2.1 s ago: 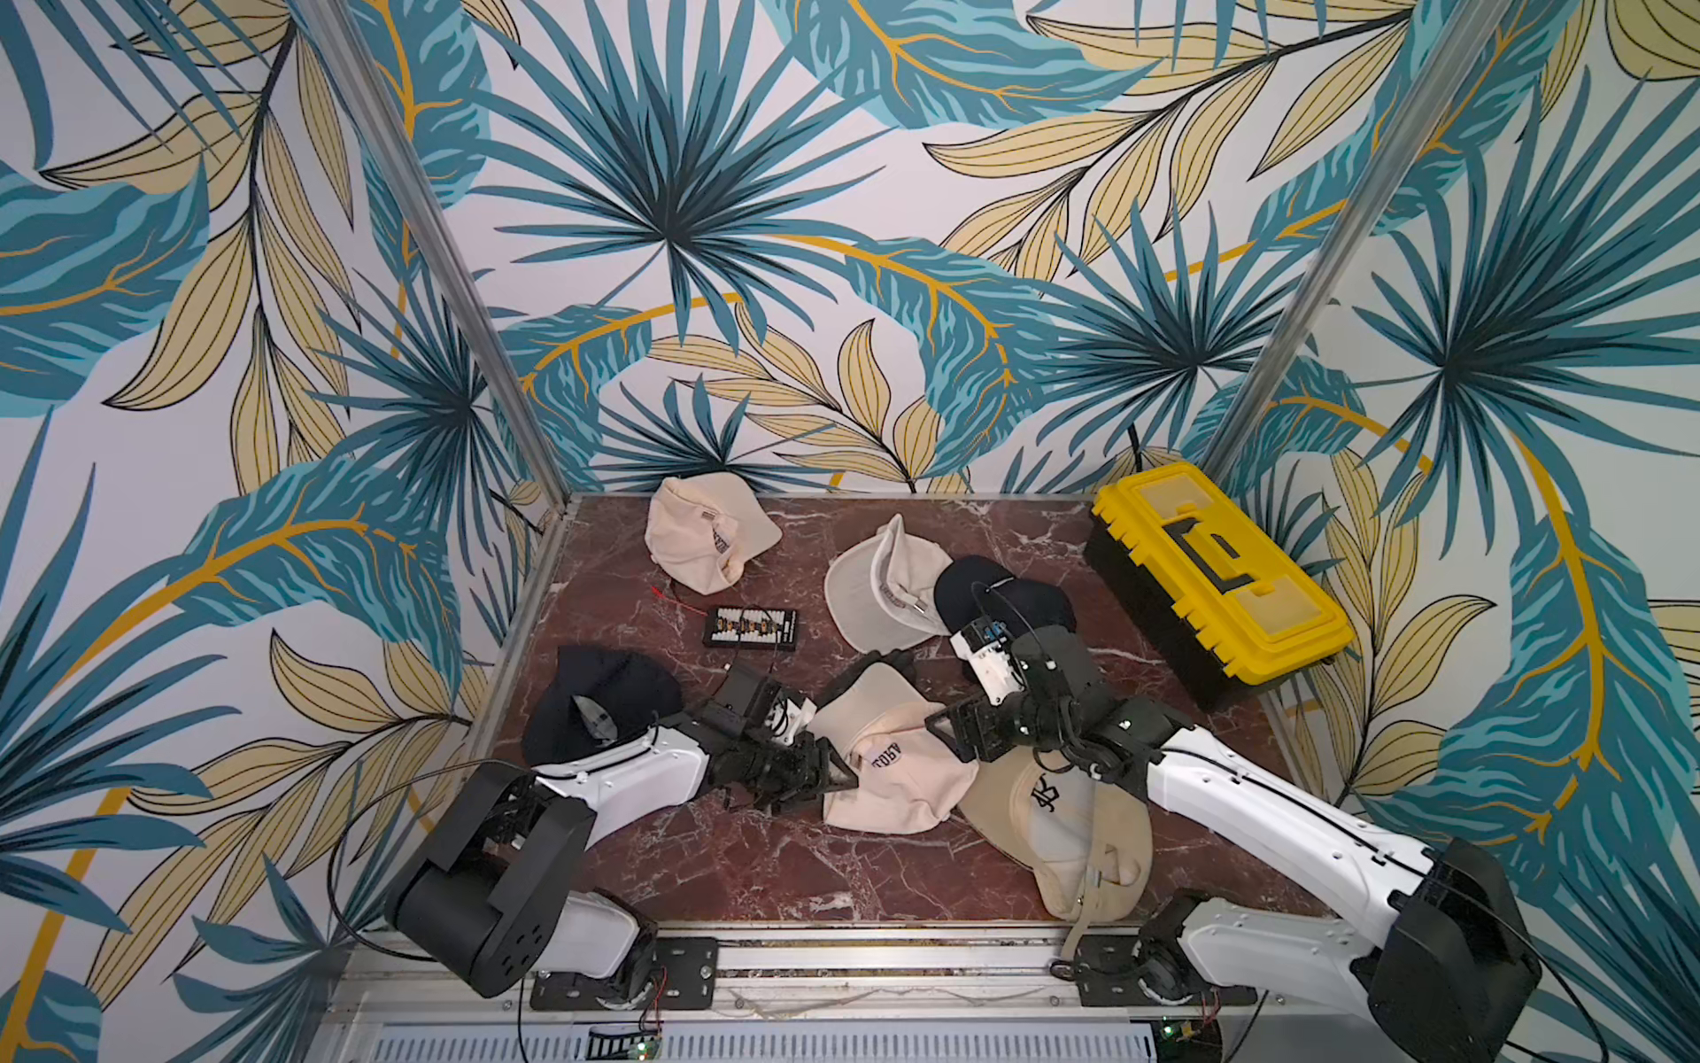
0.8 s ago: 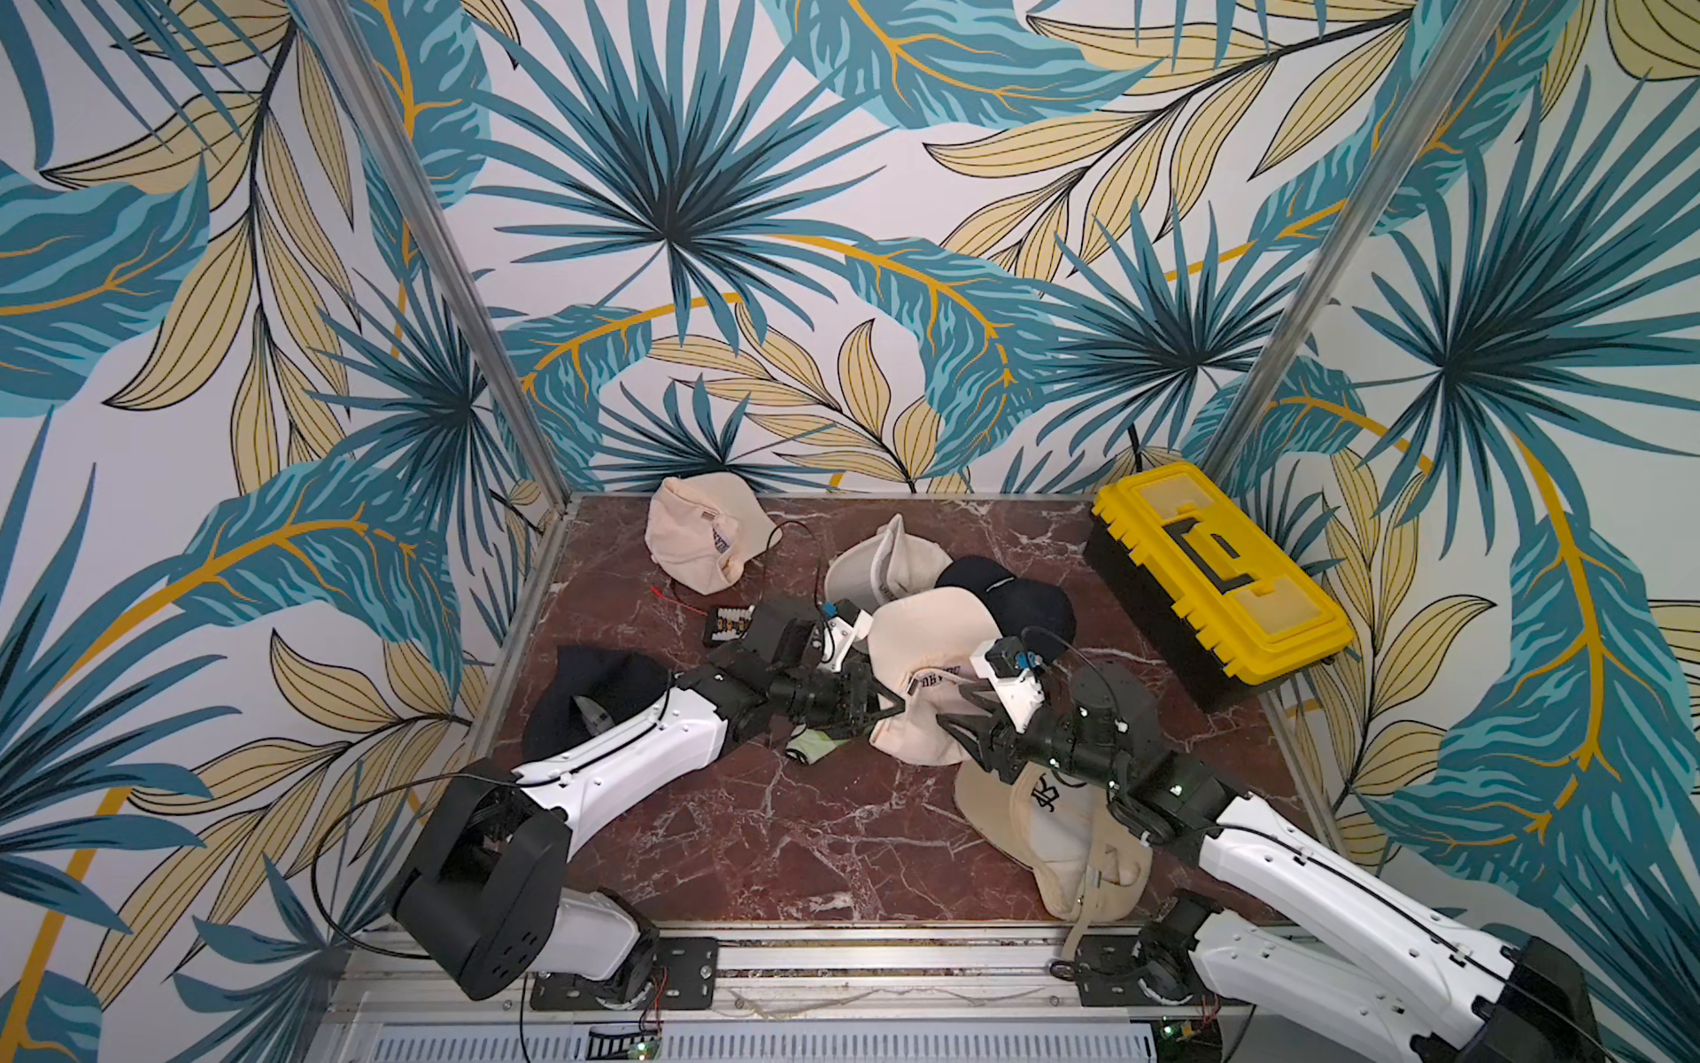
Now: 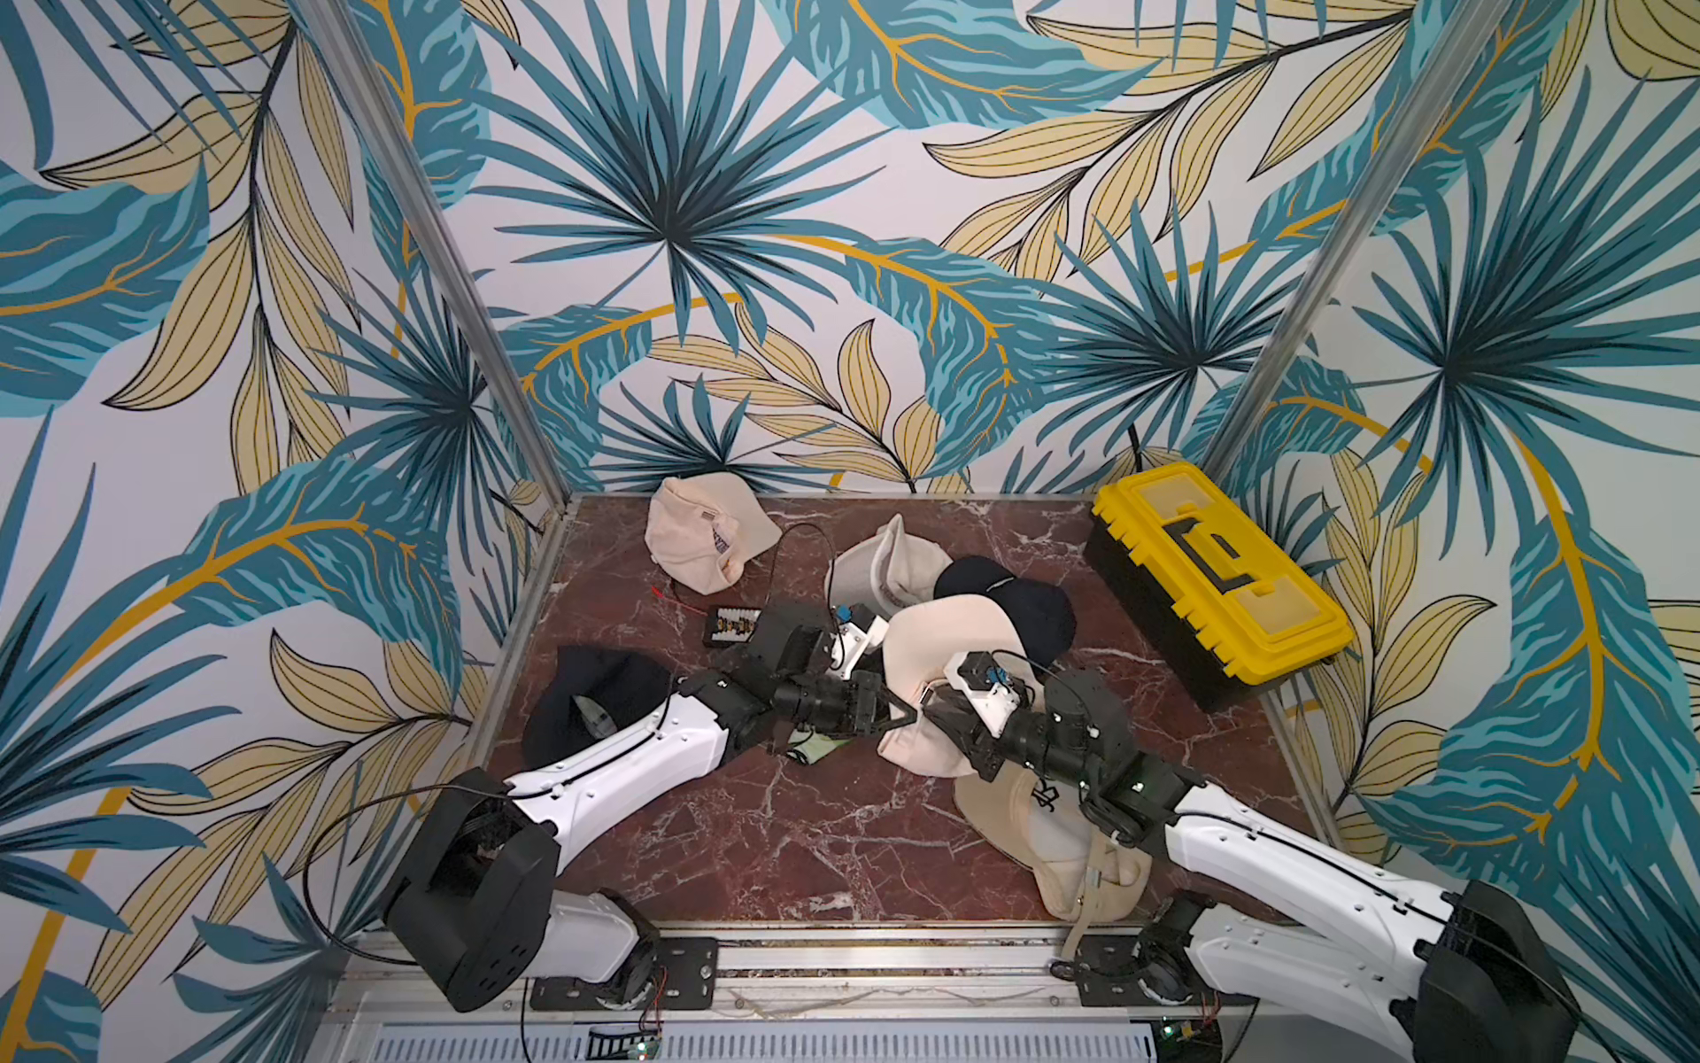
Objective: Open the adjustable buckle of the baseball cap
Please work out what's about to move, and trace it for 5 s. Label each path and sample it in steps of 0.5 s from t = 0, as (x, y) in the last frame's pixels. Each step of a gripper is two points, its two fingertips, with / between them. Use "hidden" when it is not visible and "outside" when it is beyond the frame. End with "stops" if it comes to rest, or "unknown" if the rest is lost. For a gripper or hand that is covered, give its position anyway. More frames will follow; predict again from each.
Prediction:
pale pink baseball cap: (948, 686) (954, 688) (956, 702) (962, 686) (967, 671) (974, 671) stops
robot's right gripper: (925, 710)/(936, 693) (920, 712)/(932, 693) (920, 730)/(932, 702) (918, 724)/(926, 706) (924, 699)/(936, 686) (942, 684)/(957, 673) (962, 678)/(980, 668) (947, 733)/(966, 706) (941, 713)/(954, 694) stops

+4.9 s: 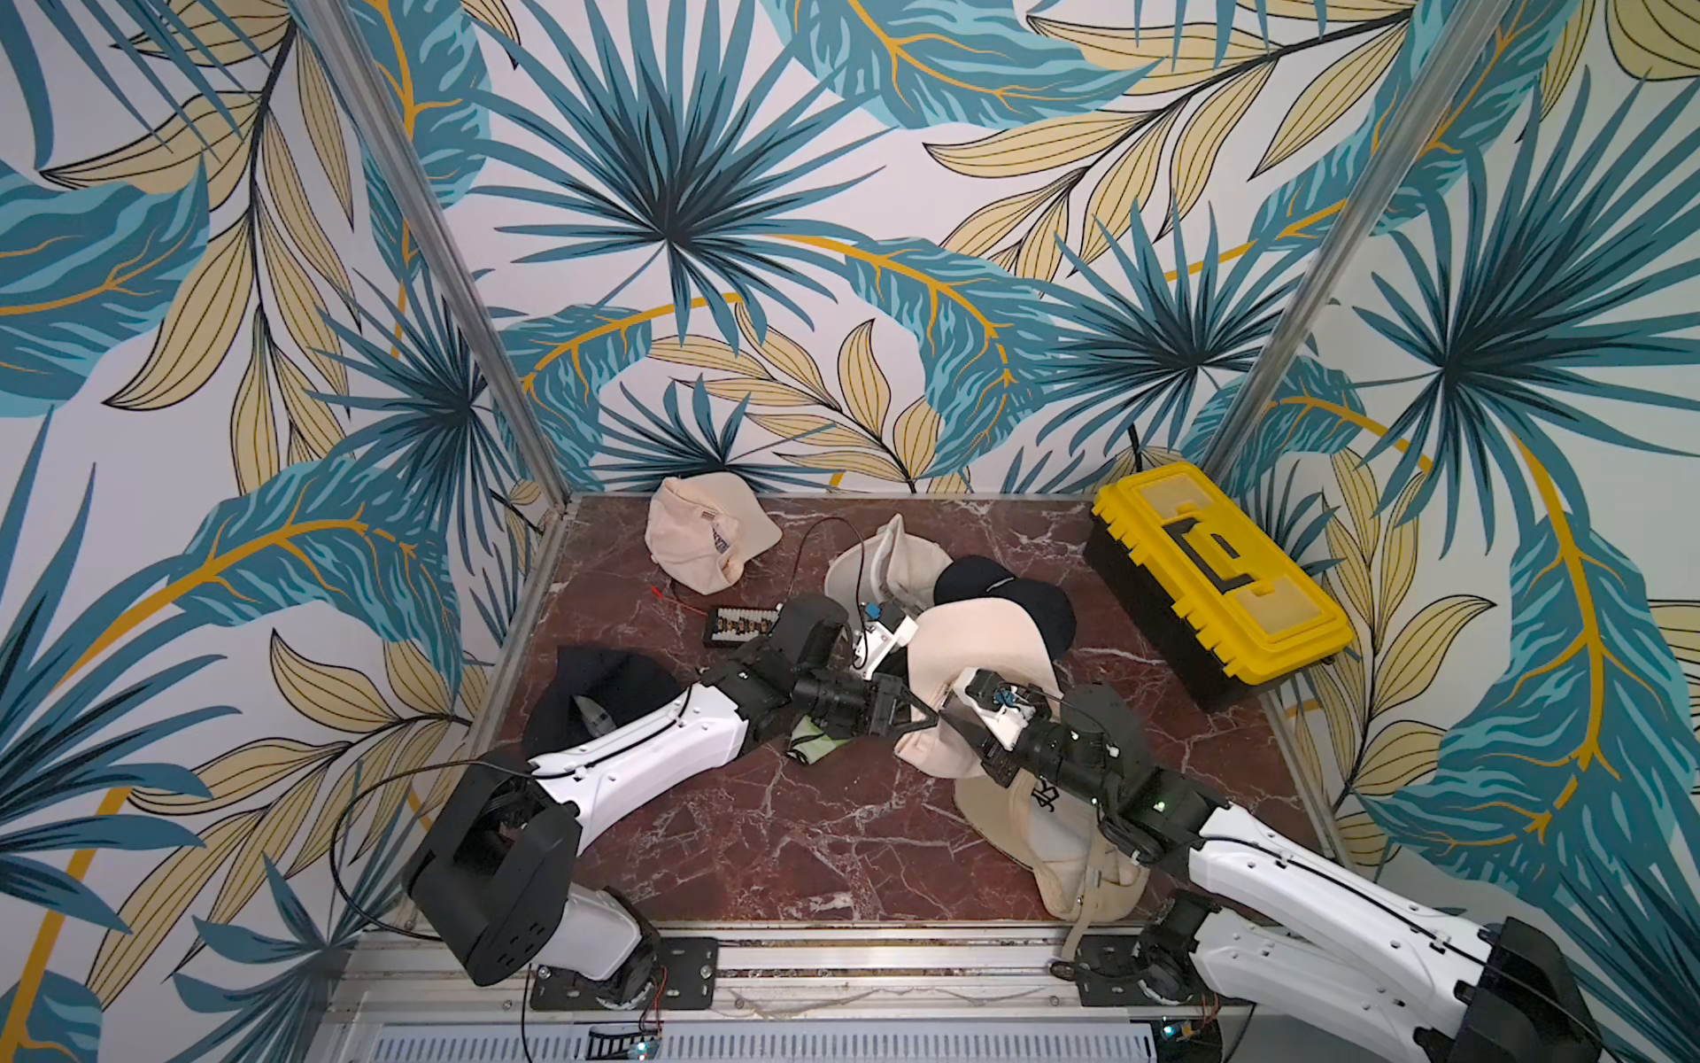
pale pink baseball cap: (975, 683) (981, 682) (985, 680) (987, 671) (998, 662) (991, 663) (981, 664) (975, 667) (967, 706) (959, 744) (951, 754)
robot's left gripper: (934, 720)/(936, 721) (940, 718)/(943, 718) (944, 716)/(946, 716) (943, 711)/(945, 712) (954, 700)/(957, 701) (953, 703)/(955, 704) (937, 697)/(940, 697) (934, 704)/(937, 706) (932, 707)/(935, 708) (906, 696)/(928, 705) (877, 686)/(902, 719)
robot's right gripper: (942, 713)/(957, 690) (943, 699)/(959, 681) (950, 708)/(966, 688) (950, 697)/(966, 681) (976, 671)/(995, 659) (985, 672)/(1012, 657) (979, 685)/(1005, 665) (970, 679)/(985, 662) (967, 686)/(977, 672) (968, 710)/(969, 709) (962, 724)/(962, 723)

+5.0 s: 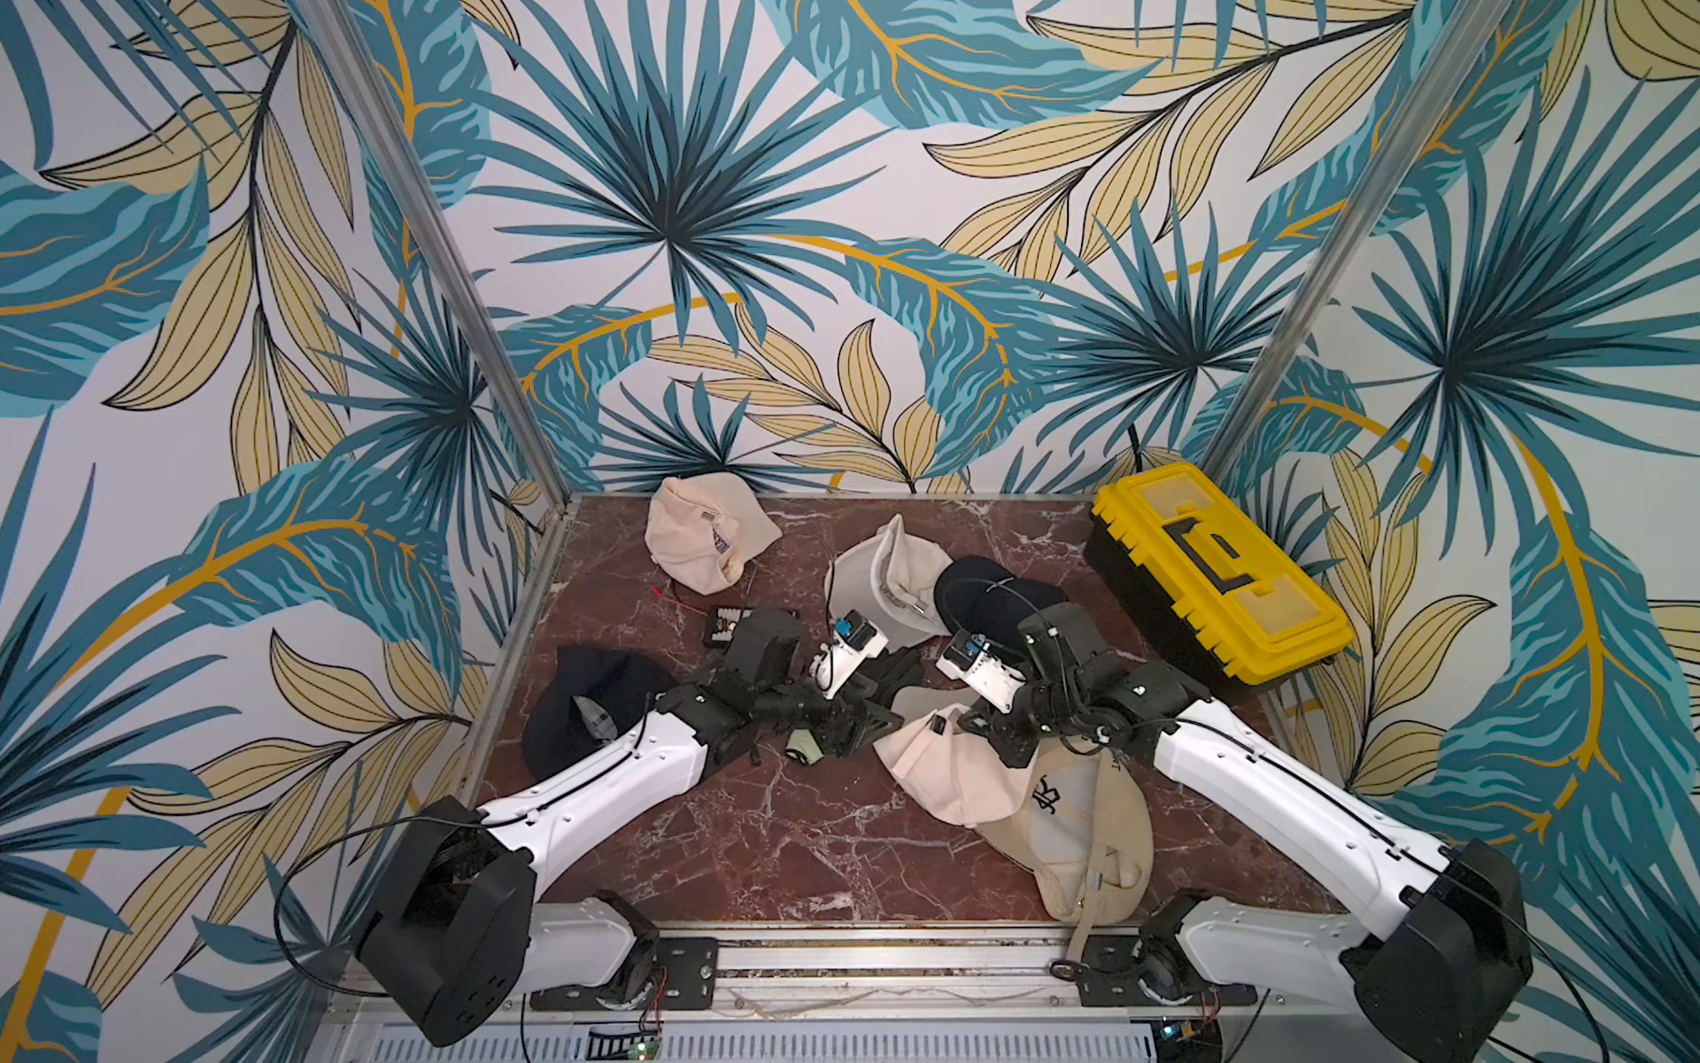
pale pink baseball cap: (951, 755) (950, 755) (951, 757) (947, 757) (949, 757) (953, 757) (955, 754) (956, 750) (941, 723) (931, 701) (929, 689)
robot's left gripper: (877, 689)/(901, 722) (886, 704)/(897, 731) (900, 722)/(907, 751) (917, 737)/(917, 738) (910, 737)/(912, 750) (911, 746)/(911, 748) (911, 743)/(911, 745) (907, 713)/(907, 714) (903, 622)/(922, 659) (848, 594)/(891, 628) (874, 632)/(912, 665)
robot's right gripper: (961, 724)/(962, 723) (953, 730)/(953, 729) (950, 733)/(951, 732) (946, 737)/(946, 736) (954, 736)/(955, 735) (954, 735)/(955, 734) (958, 731)/(959, 730) (965, 710)/(966, 710) (941, 714)/(941, 713) (922, 628)/(922, 627) (915, 604)/(916, 604)

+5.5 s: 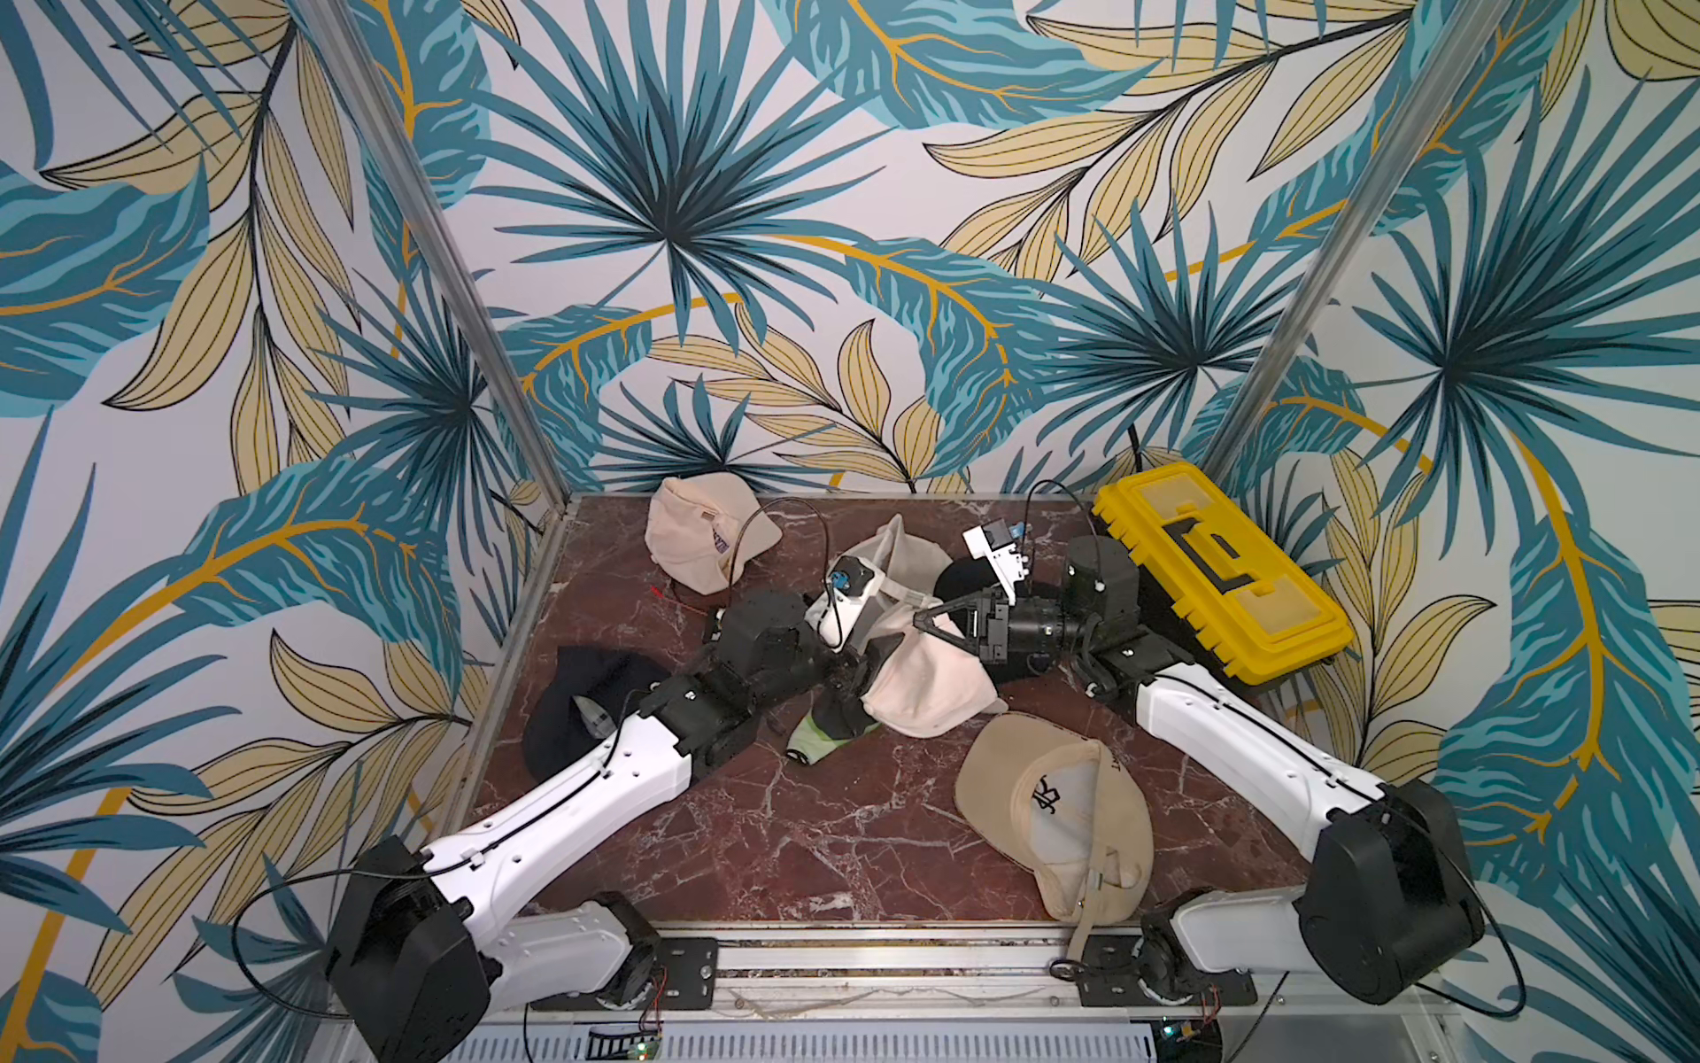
pale pink baseball cap: (927, 678) (927, 686) (923, 695) (914, 697) (907, 699) (903, 698) (920, 713) (910, 712) (898, 708) (874, 672) (801, 613)
robot's left gripper: (863, 605)/(901, 638) (880, 618)/(910, 651) (901, 639)/(902, 640) (896, 631)/(897, 632) (901, 643)/(901, 644) (913, 635)/(915, 638) (918, 639)/(934, 667) (929, 647)/(930, 649) (923, 638)/(924, 640) (890, 598)/(891, 599) (778, 523)/(780, 524)
robot's right gripper: (915, 619)/(915, 619) (918, 630)/(918, 630) (919, 638)/(919, 637) (928, 672)/(933, 664) (929, 655)/(931, 652) (929, 662)/(929, 661) (933, 653)/(933, 653) (929, 664)/(929, 664) (921, 670)/(921, 669) (926, 686)/(932, 675) (959, 666)/(984, 651)

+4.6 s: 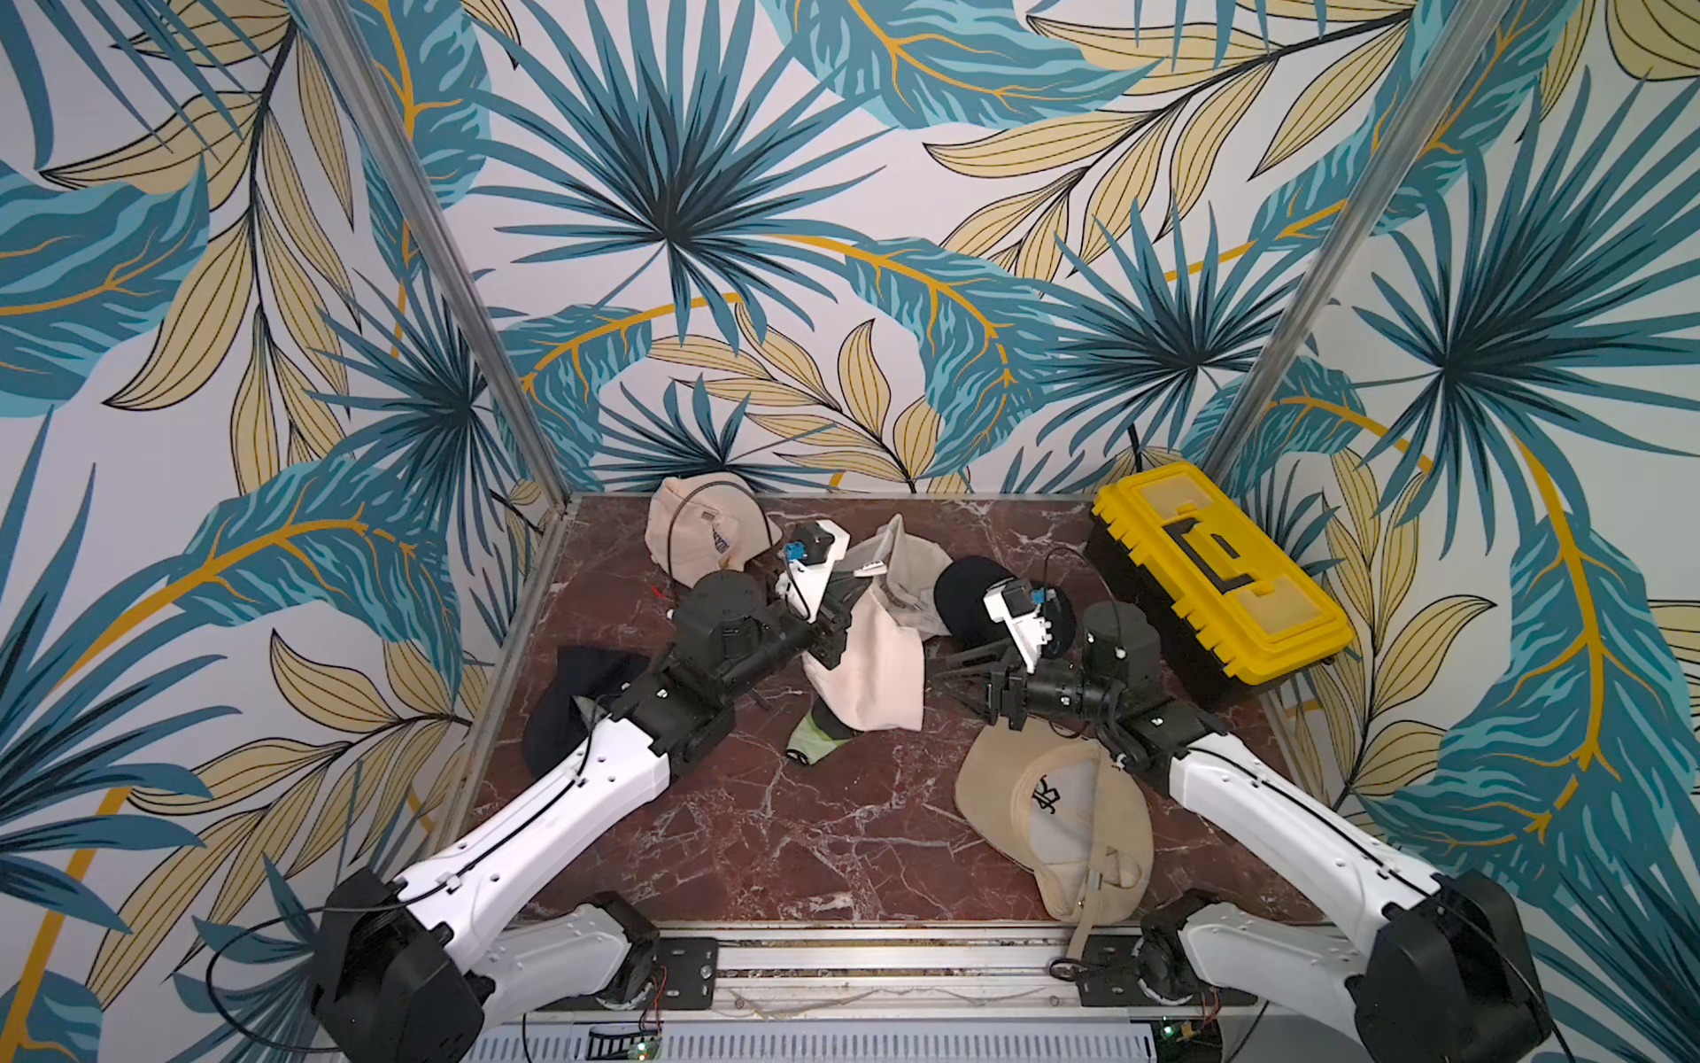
pale pink baseball cap: (866, 659) (779, 602) (707, 629) (684, 667) (709, 710) (715, 728) stops
navy baseball cap: (598, 710) (598, 710) (596, 715) (594, 722) (594, 729) (595, 731) stops
robot's left gripper: (868, 576)/(869, 577) (743, 516)/(745, 517) (655, 544)/(656, 544) (743, 648)/(744, 649) (710, 649)/(761, 685) (800, 576)/(859, 609) (816, 534)/(870, 552) (814, 535)/(859, 547) (840, 563)/(865, 569) (854, 561)/(856, 561) (874, 535)/(875, 536)
robot's right gripper: (934, 680)/(946, 663) (967, 668)/(994, 654) (974, 668)/(1003, 655) (975, 661)/(1004, 647) (968, 653)/(1001, 642) (968, 645)/(1003, 641) stops

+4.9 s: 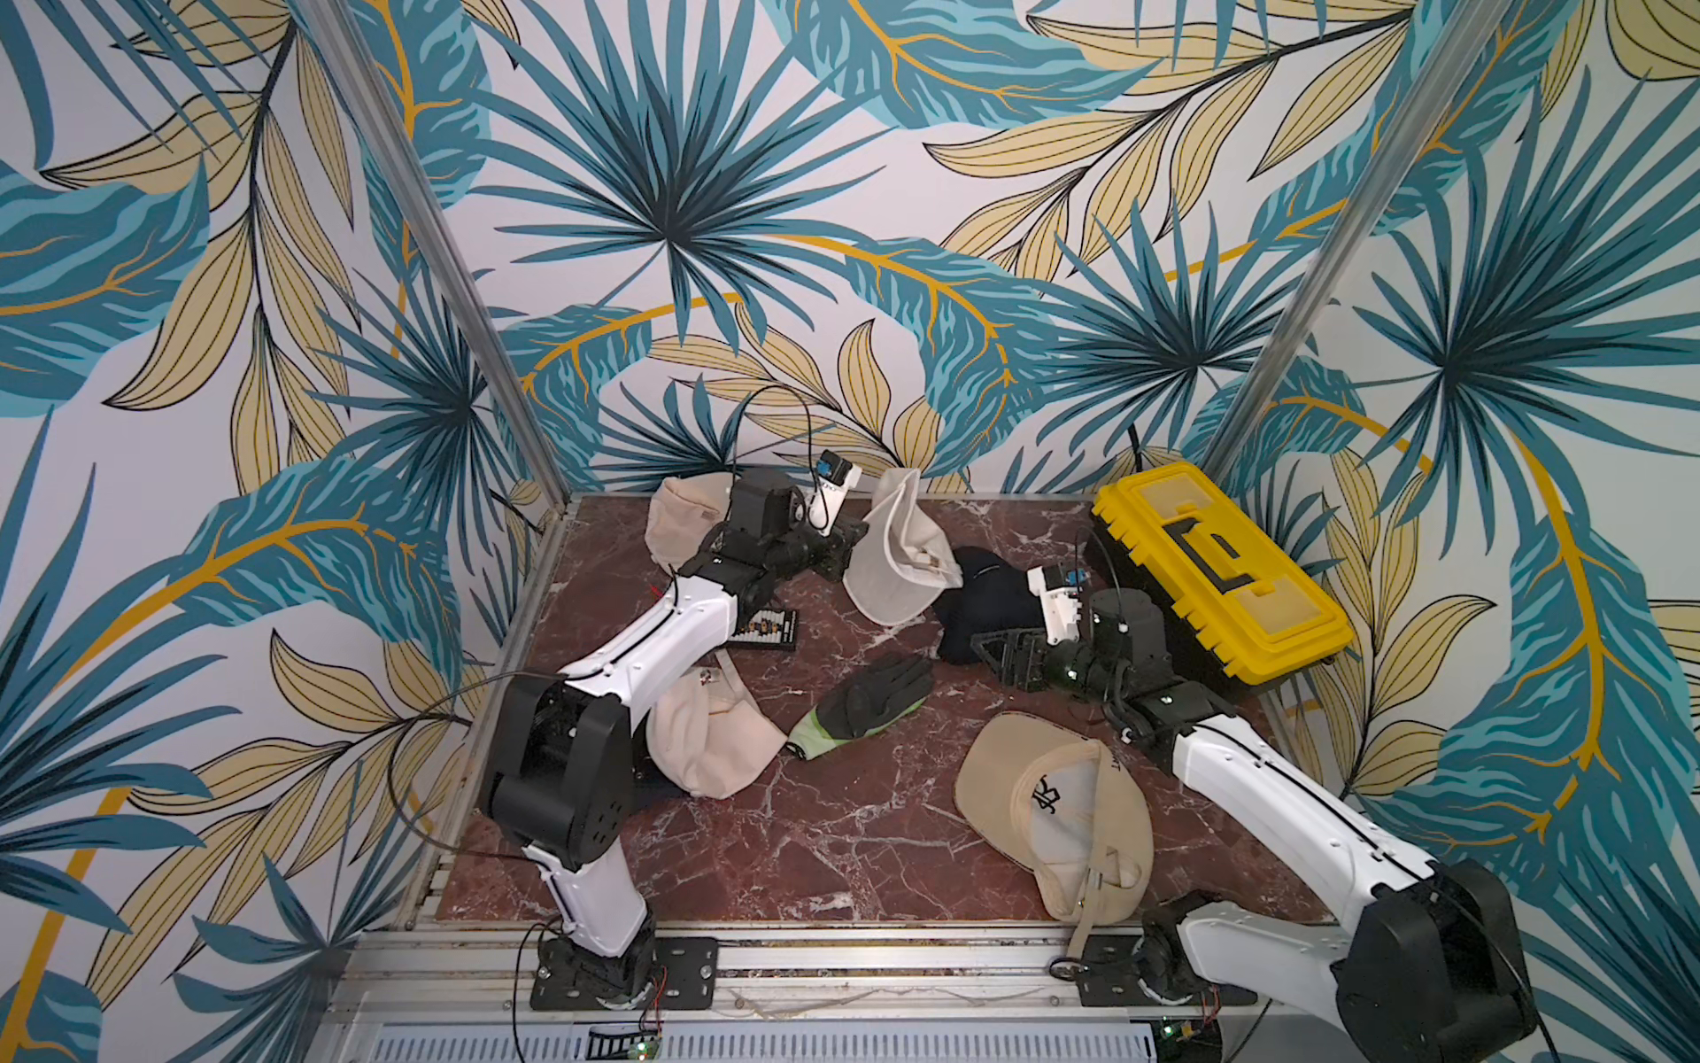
cream baseball cap: (898, 555) (908, 571) (908, 574) (914, 593) (930, 598) (946, 640) (930, 682) stops
robot's left gripper: (865, 527)/(866, 528) (866, 559)/(868, 561) (856, 569)/(857, 572) (857, 588)/(859, 590) (858, 603)/(875, 631) (853, 600)/(876, 648) (904, 604)/(920, 651) (925, 627)/(926, 628) stops
robot's right gripper: (973, 641)/(1005, 639) (984, 643)/(1018, 625) (998, 642)/(1032, 618) (983, 622)/(1006, 604) (1005, 576)/(1007, 574) (972, 576)/(974, 574) (940, 611)/(940, 609) (931, 628)/(945, 588) (958, 656)/(976, 625) (962, 617)/(971, 620) (955, 616)/(957, 622)

